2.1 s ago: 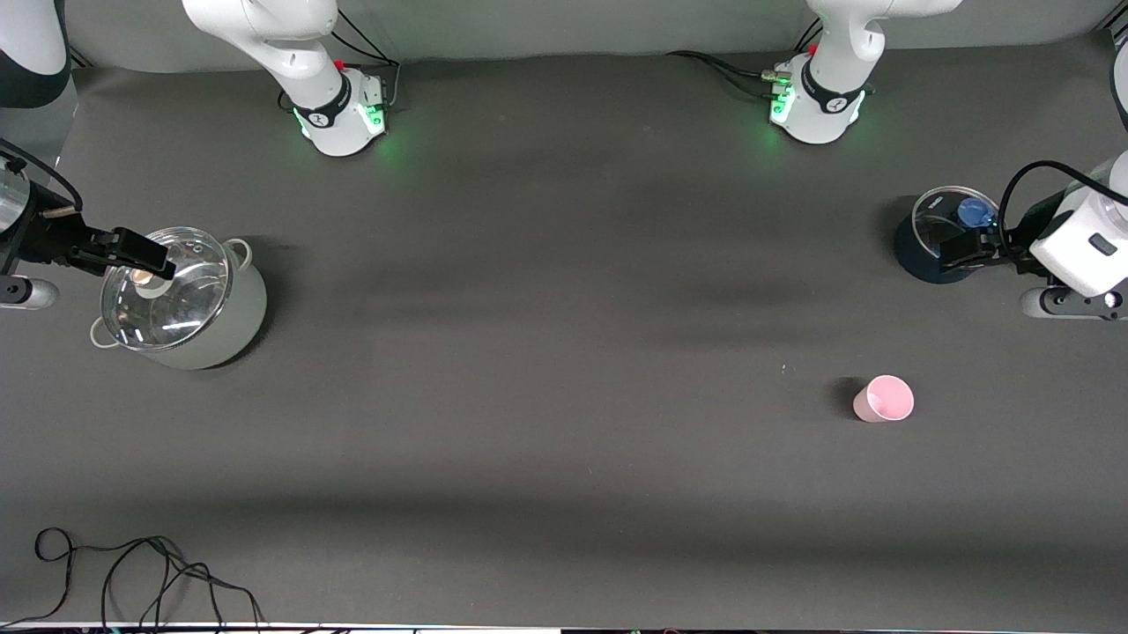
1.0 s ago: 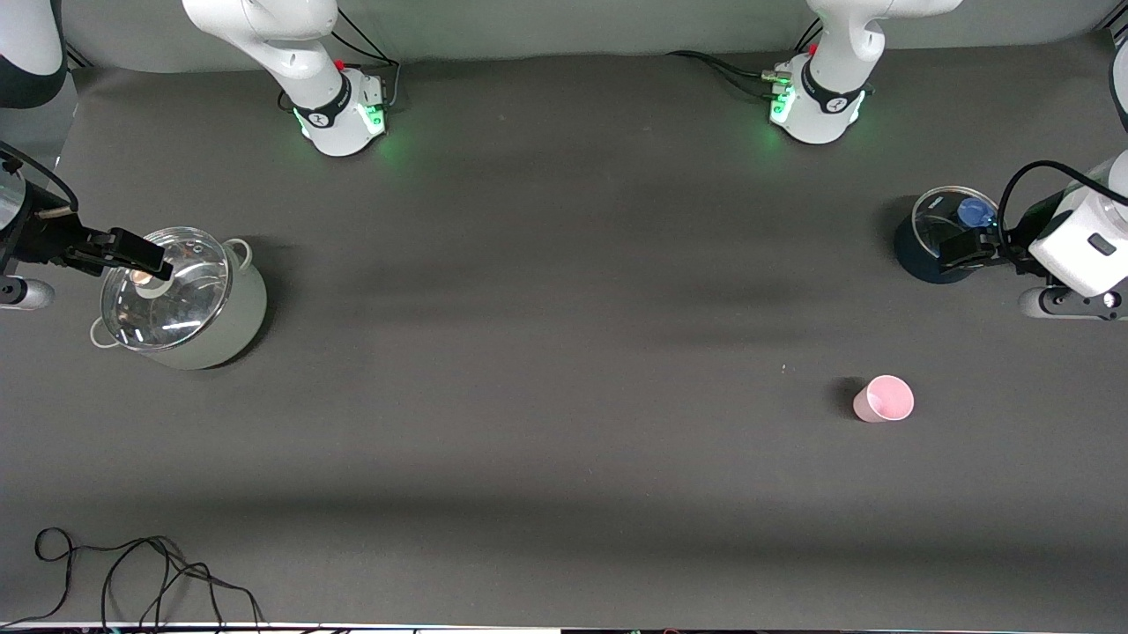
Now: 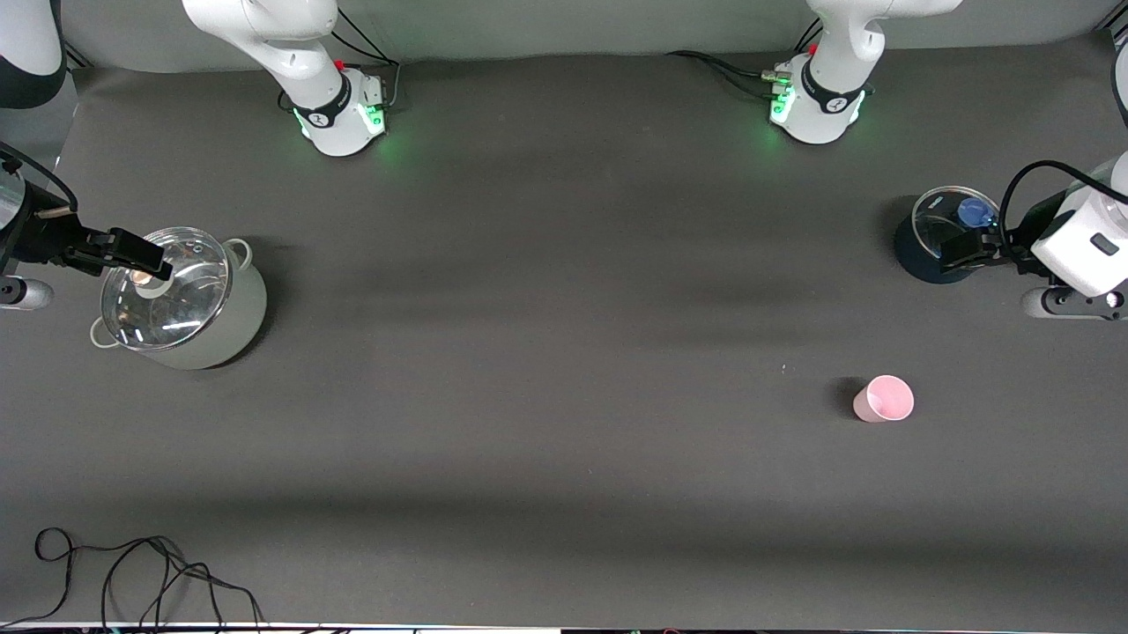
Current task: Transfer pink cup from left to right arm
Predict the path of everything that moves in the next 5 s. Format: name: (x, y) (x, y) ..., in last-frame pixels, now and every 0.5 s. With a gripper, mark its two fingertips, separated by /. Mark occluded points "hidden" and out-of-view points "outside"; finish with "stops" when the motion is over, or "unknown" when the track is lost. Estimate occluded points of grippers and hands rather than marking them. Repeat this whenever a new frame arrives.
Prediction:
robot's left gripper: (945, 266)/(1017, 267) (949, 268)/(1021, 268) (981, 287)/(1053, 292) (1016, 311)/(1080, 336) (1021, 343)/(1063, 383) (987, 359)/(1013, 403) (955, 364)/(978, 409) (912, 370)/(936, 414) (884, 383)/(911, 426) (865, 390)/(893, 432) (855, 398)/(877, 431)

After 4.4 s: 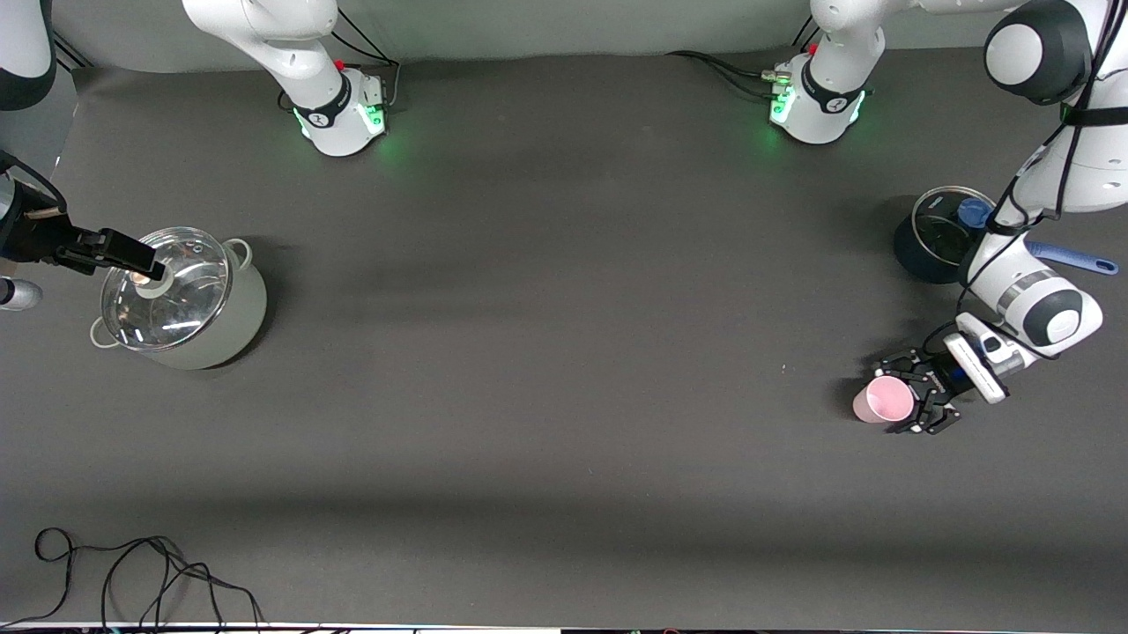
pink cup: (883, 398) (881, 409) (878, 419) (873, 430) (789, 423) (644, 311) (574, 250) (550, 218) stops
robot's left gripper: (867, 389)/(896, 431) (854, 396)/(878, 432) (857, 402)/(876, 431) (841, 424)/(863, 455) (751, 416)/(778, 447) (606, 306)/(637, 337) (540, 250)/(571, 282) (521, 219)/(552, 252) stops
robot's right gripper: (97, 269)/(159, 274) (96, 269)/(159, 274) (96, 269)/(158, 274) (96, 268)/(158, 274) (96, 268)/(158, 273) (83, 263)/(144, 269) (83, 251)/(131, 267) (203, 221)/(224, 270) (383, 184)/(397, 247) (454, 172)/(476, 233) (456, 158)/(504, 197)

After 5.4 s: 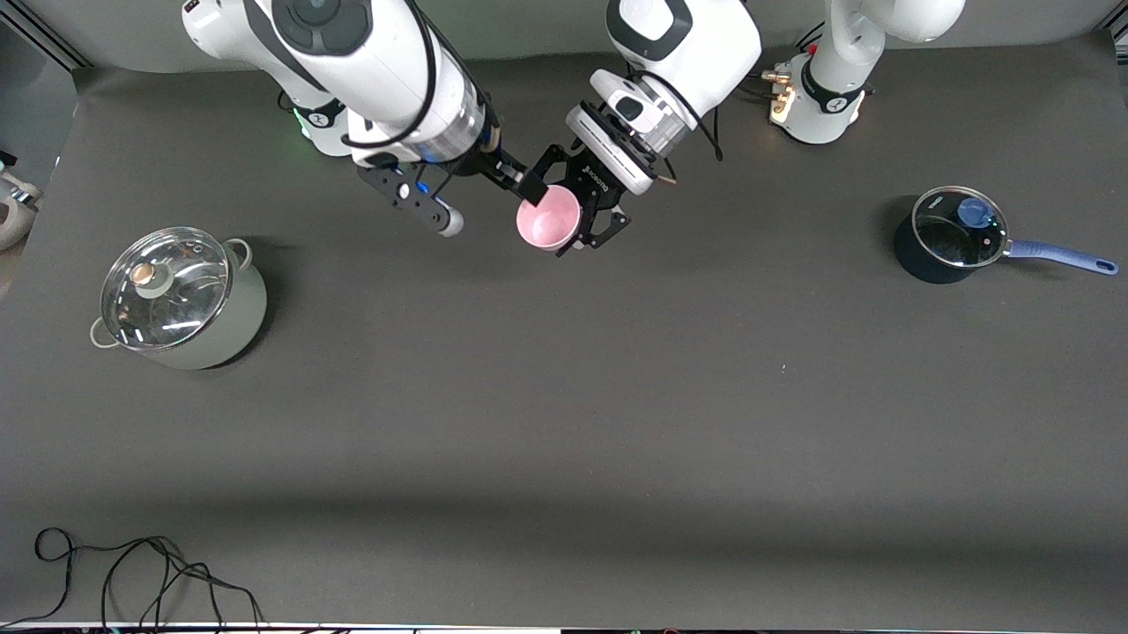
pink cup: (550, 217) (550, 217) (543, 220) (530, 225) (448, 250) (311, 272) (244, 308) (265, 333) (294, 337) (311, 344) (314, 344)
robot's left gripper: (523, 222)/(554, 255) (523, 223)/(554, 255) (519, 219)/(550, 251) (521, 216)/(562, 258) (531, 226)/(576, 270) (595, 297)/(636, 344) (667, 287)/(691, 337) (774, 245)/(807, 285) (891, 232)/(946, 261) (939, 248)/(1009, 254) (933, 264)/(1004, 269)
robot's right gripper: (480, 161)/(532, 196) (491, 177)/(537, 208) (520, 198)/(529, 204) (517, 205)/(519, 207) (446, 244)/(449, 246) (266, 264)/(270, 265) (202, 303)/(205, 304) (246, 330)/(248, 330) (273, 333)/(276, 334) (295, 341)/(297, 342) (292, 343)/(299, 344)

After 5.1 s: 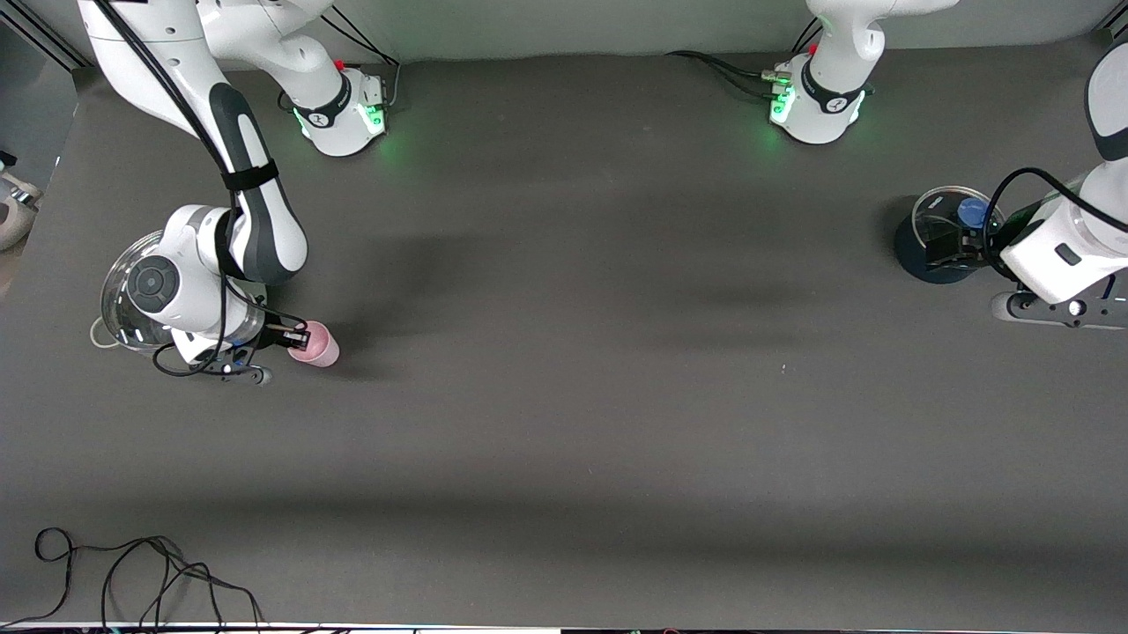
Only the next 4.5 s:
robot's left gripper: (932, 264)/(1003, 270) (928, 271)/(1001, 277) (935, 281)/(1008, 286) stops
robot's right gripper: (291, 343)/(302, 346) (238, 342)/(285, 347) (150, 310)/(211, 314) (67, 288)/(134, 297) (80, 289)/(148, 297) (77, 290)/(143, 298) (64, 282)/(129, 287) (99, 268)/(166, 270) (104, 277)/(170, 279) (69, 271)/(140, 273)

